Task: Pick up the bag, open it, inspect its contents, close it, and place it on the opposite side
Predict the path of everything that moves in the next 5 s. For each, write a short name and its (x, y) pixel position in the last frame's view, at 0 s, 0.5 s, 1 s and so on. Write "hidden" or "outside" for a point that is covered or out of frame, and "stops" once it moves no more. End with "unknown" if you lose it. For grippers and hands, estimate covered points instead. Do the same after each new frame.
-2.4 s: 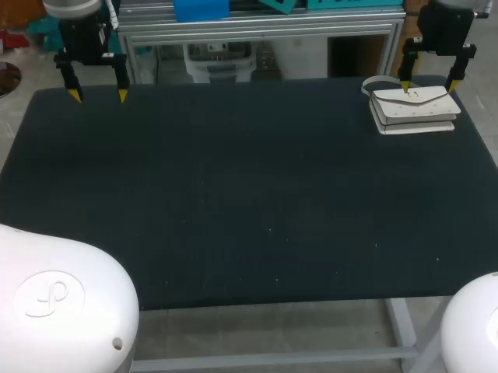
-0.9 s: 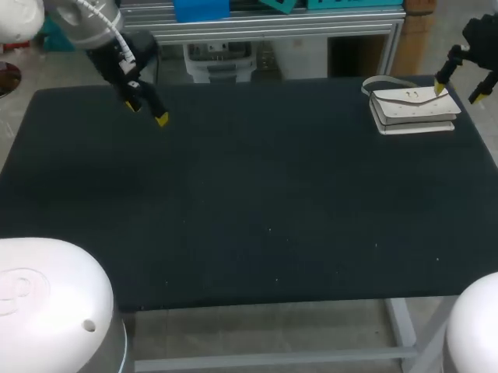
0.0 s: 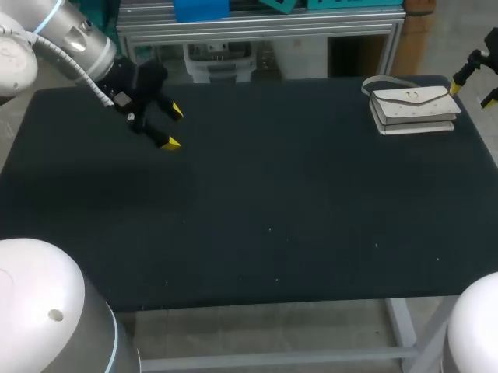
white handbag: (413, 107) (413, 107) (413, 107) (413, 107) (403, 107) (380, 117) (371, 125) (352, 139) (317, 158) (286, 169) (272, 173)
robot's left gripper: (175, 128) (183, 131) (187, 135) stops
robot's right gripper: (471, 98) (467, 106) (462, 110) (453, 104) (443, 105) (422, 112) (409, 122) (397, 132) (360, 156) (328, 163) (313, 173)

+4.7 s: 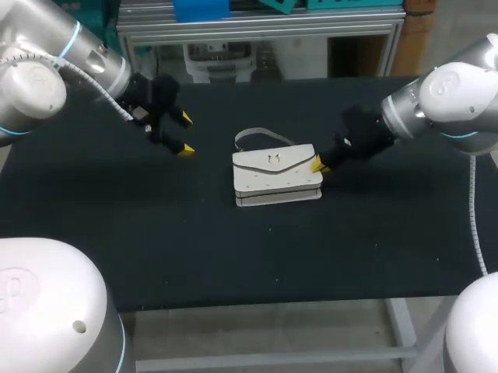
white handbag: (276, 171) (269, 175) (269, 175) (269, 175) (269, 175) (269, 175) (269, 175) (269, 175) (266, 173) (262, 172) (258, 172)
robot's left gripper: (187, 135) (187, 135) (187, 135) (187, 135) (187, 135) (187, 135) (202, 139) (216, 142) (220, 143) (224, 141) (232, 152)
robot's right gripper: (319, 168) (313, 173) (322, 158) (330, 160) (322, 156) (322, 167) (315, 180) (308, 180) (299, 175) (299, 176) (290, 182)

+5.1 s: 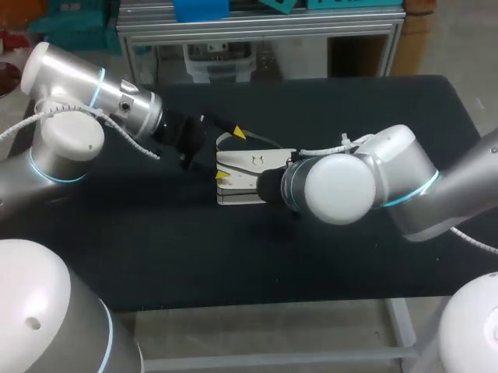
white handbag: (257, 173) (255, 171) (254, 170) (254, 167) (254, 166) (254, 167) (254, 168) (254, 166) (254, 164) (251, 156) (250, 149)
robot's left gripper: (233, 154) (237, 158) (243, 160) (244, 154) (240, 135) (238, 136) (239, 142) (241, 138) (240, 135) (238, 124) (233, 113)
robot's right gripper: (288, 182) (286, 181) (286, 179) (286, 179) (286, 184) (286, 184) (285, 183) (285, 183) (285, 183) (283, 178) (287, 163)

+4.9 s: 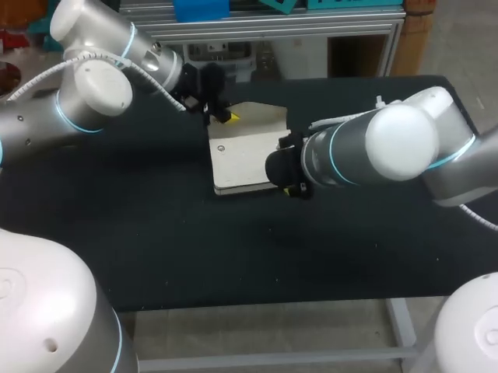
white handbag: (250, 149) (250, 146) (250, 146) (250, 147) (252, 147) (250, 144) (247, 143) stops
robot's left gripper: (234, 115) (231, 108) (227, 104) (229, 105) (234, 108) (235, 105) (231, 99) (232, 101) stops
robot's right gripper: (285, 167) (297, 152) (301, 144) (297, 132) (282, 125) (273, 125) (273, 134) (270, 129) (267, 137) (272, 140) (267, 134)

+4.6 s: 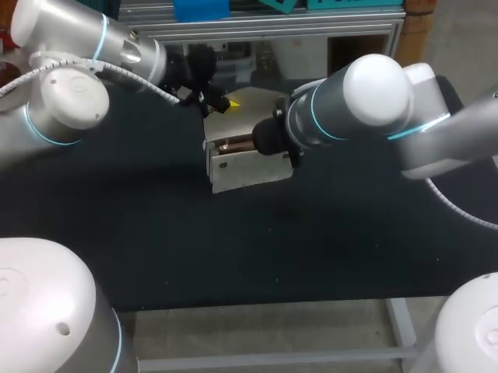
robot's right gripper: (272, 139) (265, 131) (264, 129) (266, 140) (265, 137) (263, 136) (263, 136) (263, 136) (262, 135) (262, 133) (262, 123)

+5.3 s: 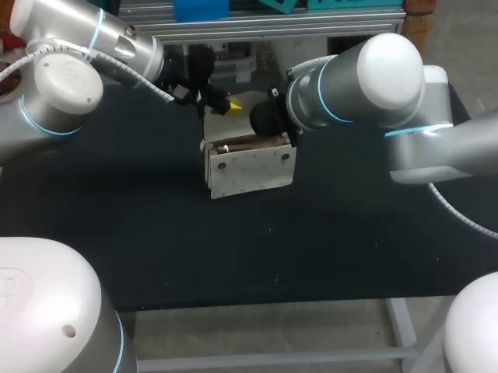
white handbag: (249, 145) (251, 152) (257, 153) (256, 153) (255, 158) (254, 161) (254, 162) (253, 162) (253, 163) (253, 164) (252, 169)
robot's left gripper: (234, 106) (232, 110) (241, 114) (236, 119) (239, 126) (236, 128) (238, 128) (240, 131) (241, 131) (238, 133) (237, 141)
robot's right gripper: (266, 117) (279, 127) (292, 162) (296, 181) (286, 183) (288, 188) (285, 191) (287, 183) (286, 180) (285, 181) (284, 184)

